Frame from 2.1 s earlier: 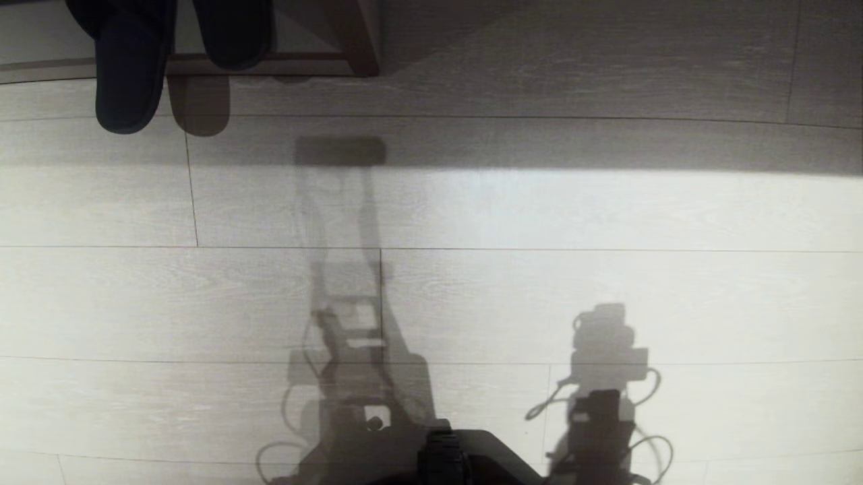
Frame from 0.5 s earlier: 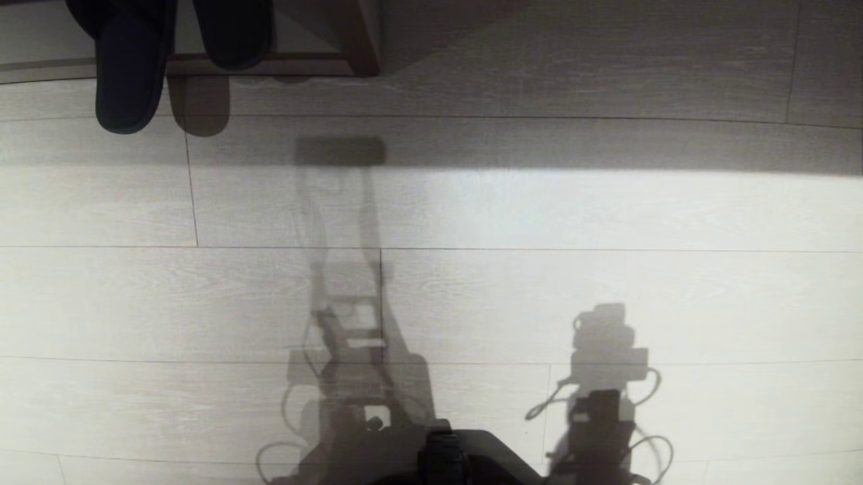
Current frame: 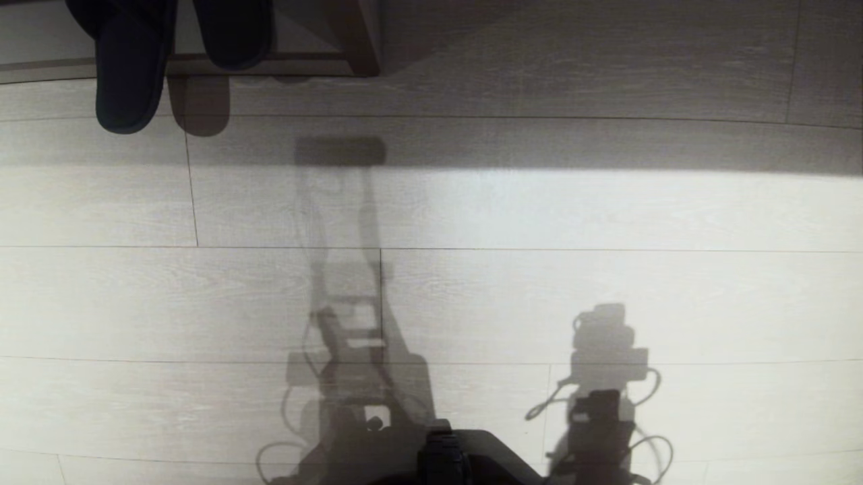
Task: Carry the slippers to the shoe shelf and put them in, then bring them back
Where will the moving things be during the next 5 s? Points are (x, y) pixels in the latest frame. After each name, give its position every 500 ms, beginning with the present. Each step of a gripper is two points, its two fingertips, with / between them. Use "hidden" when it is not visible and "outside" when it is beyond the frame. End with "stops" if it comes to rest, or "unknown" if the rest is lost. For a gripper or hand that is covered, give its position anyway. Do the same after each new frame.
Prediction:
robot's left gripper: outside (12, 337)/(15, 338) (83, 139)/(86, 139) (45, 18)/(48, 17) (62, 43)/(65, 42) (90, 66)/(93, 66) (64, 57)/(99, 47) (72, 91)/(131, 73) (62, 45)/(124, 10) (72, 23)/outside (100, 26)/outside

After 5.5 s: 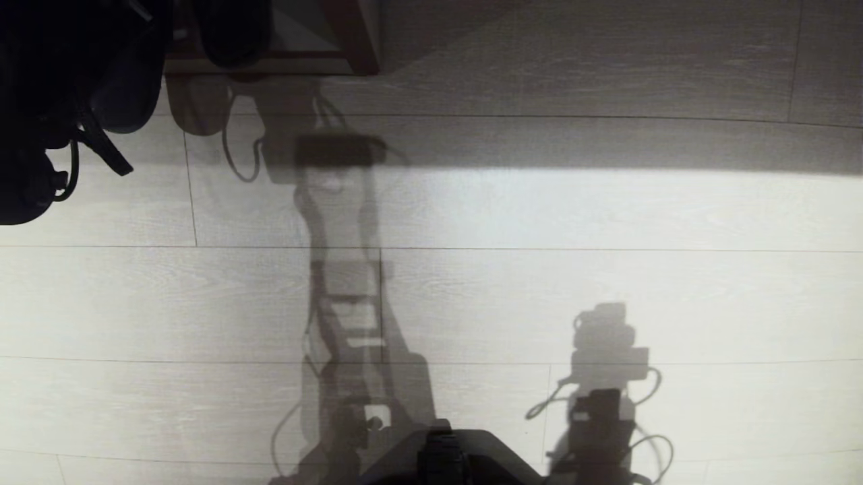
dark slipper: (131, 51) hidden hidden hidden hidden hidden hidden (158, 48) (154, 48) (147, 44) (136, 39)

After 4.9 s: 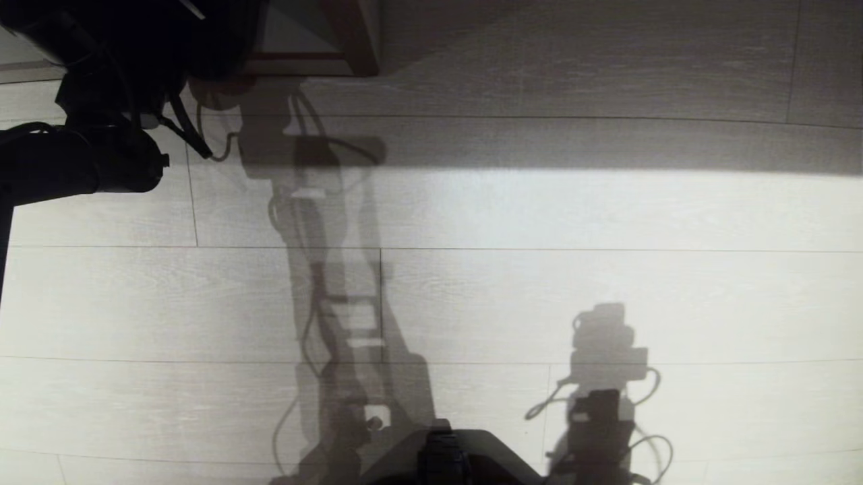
dark slipper: (140, 40) (112, 34) (87, 33) (60, 38) (30, 48) hidden hidden hidden hidden (46, 418) (51, 428)
dark slipper: (221, 31) (188, 23) (165, 20) (137, 27) (94, 40) (53, 61) (44, 111) (66, 199) (107, 292) (148, 385) (172, 436)

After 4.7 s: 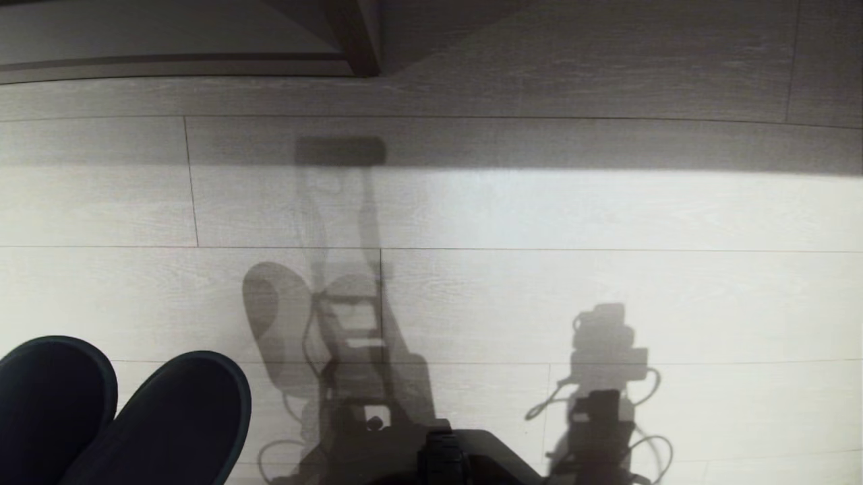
dark slipper: (46, 418) (56, 438) (54, 439) (44, 436) stops

